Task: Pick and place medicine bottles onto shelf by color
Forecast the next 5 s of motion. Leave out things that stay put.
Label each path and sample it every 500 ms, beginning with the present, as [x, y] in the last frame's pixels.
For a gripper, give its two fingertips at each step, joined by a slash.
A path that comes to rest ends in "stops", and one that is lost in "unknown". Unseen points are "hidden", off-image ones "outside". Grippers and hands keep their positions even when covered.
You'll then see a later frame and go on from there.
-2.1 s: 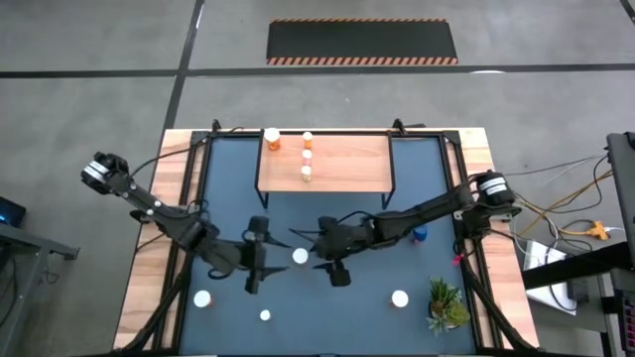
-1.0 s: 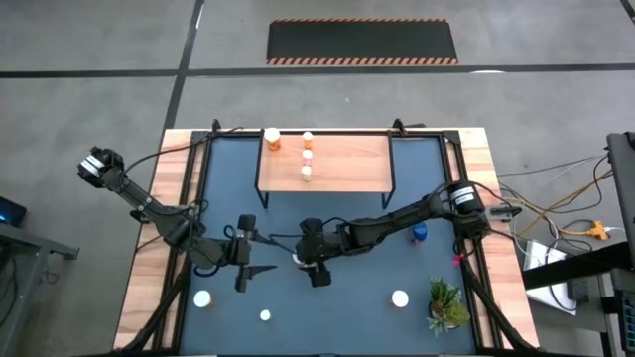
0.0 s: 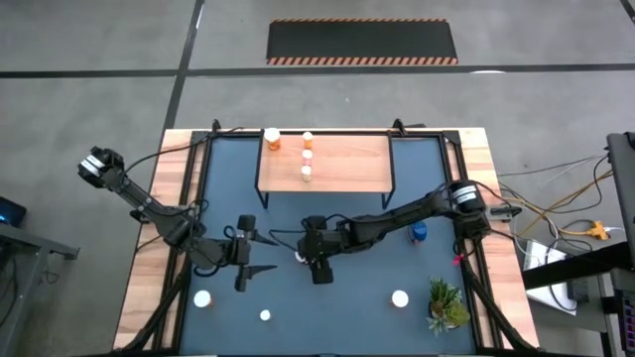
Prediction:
orange medicine bottle with white cap: [302, 257] [323, 208] [340, 169] hidden hidden hidden hidden hidden hidden hidden hidden
robot's right gripper: [302, 261]/[301, 247] [319, 226]/[323, 212] [338, 158]/[348, 149] [352, 142]/[363, 134] [355, 144]/[365, 136] [355, 145]/[366, 137] [353, 143]/[367, 132] [359, 160]/[365, 152] [360, 153]/[360, 153] [359, 149]/[359, 149] [359, 145]/[360, 145]

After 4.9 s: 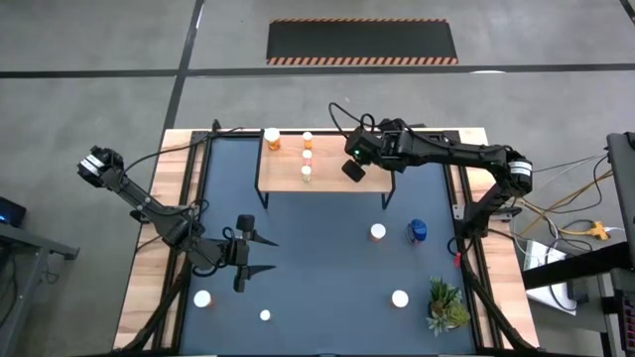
orange medicine bottle with white cap: [377, 233] [377, 233] [377, 233] [377, 233] hidden [377, 233] [377, 233] [377, 233] hidden hidden [337, 224]
robot's right gripper: [359, 146]/[360, 145] [360, 144]/[360, 143] [348, 164]/[348, 164] [348, 219]/[348, 218] [377, 245]/[377, 245] [382, 240]/[387, 235] [369, 238]/[387, 225] [367, 239]/[384, 228] [370, 238]/[380, 231] [354, 267]/[358, 255] [334, 254]/[338, 240]

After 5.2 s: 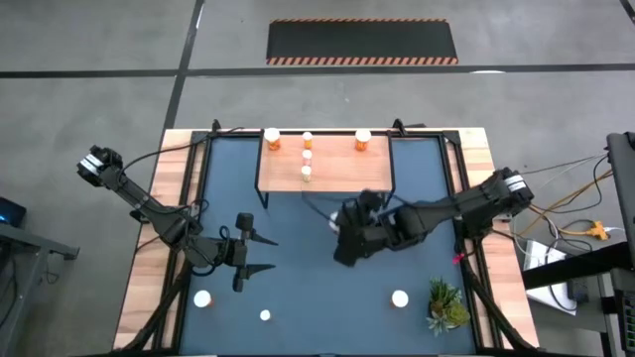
robot's right gripper: [334, 226]/[340, 214] [347, 177]/[356, 167] [355, 170]/[365, 161] [355, 167]/[365, 159] [356, 163]/[366, 155] [355, 164]/[368, 154] [354, 160]/[365, 151] [362, 155]/[362, 155] stops

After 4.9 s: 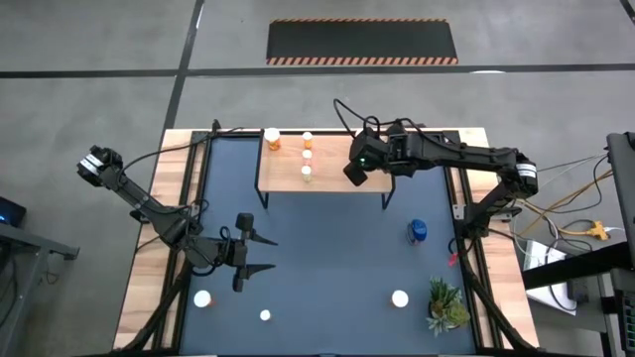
robot's left gripper: [277, 246]/[275, 265] [277, 246]/[275, 265] [278, 246]/[275, 265] [277, 246]/[275, 265] [278, 246]/[275, 265] [264, 259]/[269, 274] [200, 289]/[212, 300] [197, 292]/[210, 302] [197, 288]/[210, 297] [196, 292]/[212, 303] [192, 293]/[209, 305]
robot's right gripper: [362, 151]/[363, 151] [352, 177]/[352, 177] [354, 226]/[354, 226] [339, 270]/[339, 270] [335, 274]/[335, 274] [339, 276]/[339, 275] stops

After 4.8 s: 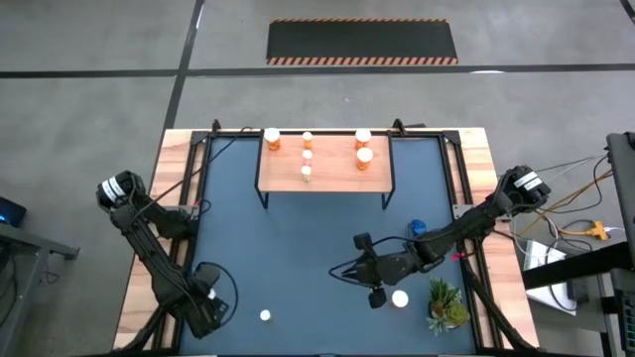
orange medicine bottle with white cap: [209, 296] hidden hidden hidden [267, 274] [281, 268] [296, 262] [307, 260] [308, 260] [311, 260] [315, 253]
robot's left gripper: [190, 294]/[207, 307] [201, 292]/[217, 304] [203, 295]/[213, 303] [226, 292]/[234, 303] [264, 264]/[267, 278] [288, 257]/[287, 271] [295, 255]/[294, 269] [304, 252]/[303, 267] [304, 251]/[303, 266] [308, 251]/[307, 267] [310, 249]/[308, 267]
robot's right gripper: [341, 274]/[341, 274] [341, 271]/[341, 270] [341, 271]/[341, 270] [340, 267]/[340, 267] [338, 261]/[338, 257] [338, 267]/[337, 249] [333, 269]/[332, 247] [323, 267]/[323, 246] [314, 267]/[313, 248] [311, 264]/[310, 250] [312, 263]/[311, 250]

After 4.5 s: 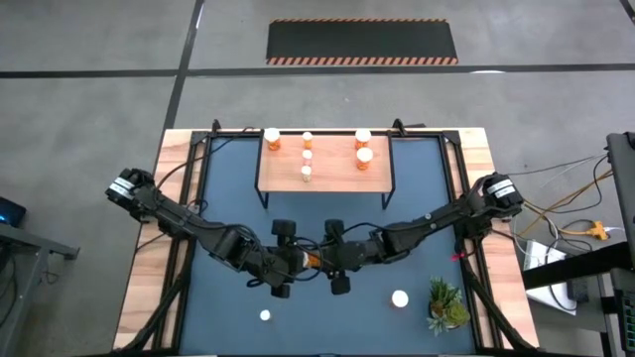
orange medicine bottle with white cap: [311, 260] [315, 253] [319, 245] [328, 229] [345, 197] [358, 173] [358, 174] [359, 180] stops
robot's left gripper: [308, 251]/[307, 267] [310, 249]/[308, 267] [308, 245]/[303, 268] [301, 236]/[298, 260] [292, 227]/[291, 250] [284, 222]/[284, 245] stops
robot's right gripper: [311, 264]/[310, 250] [312, 263]/[311, 250] [319, 255]/[320, 244] [329, 232]/[333, 221] [350, 188]/[360, 183] [352, 178]/[362, 174] [351, 180]/[364, 174] [349, 181]/[364, 174] [349, 175]/[364, 168] [350, 171]/[364, 163] [343, 169]/[357, 159]

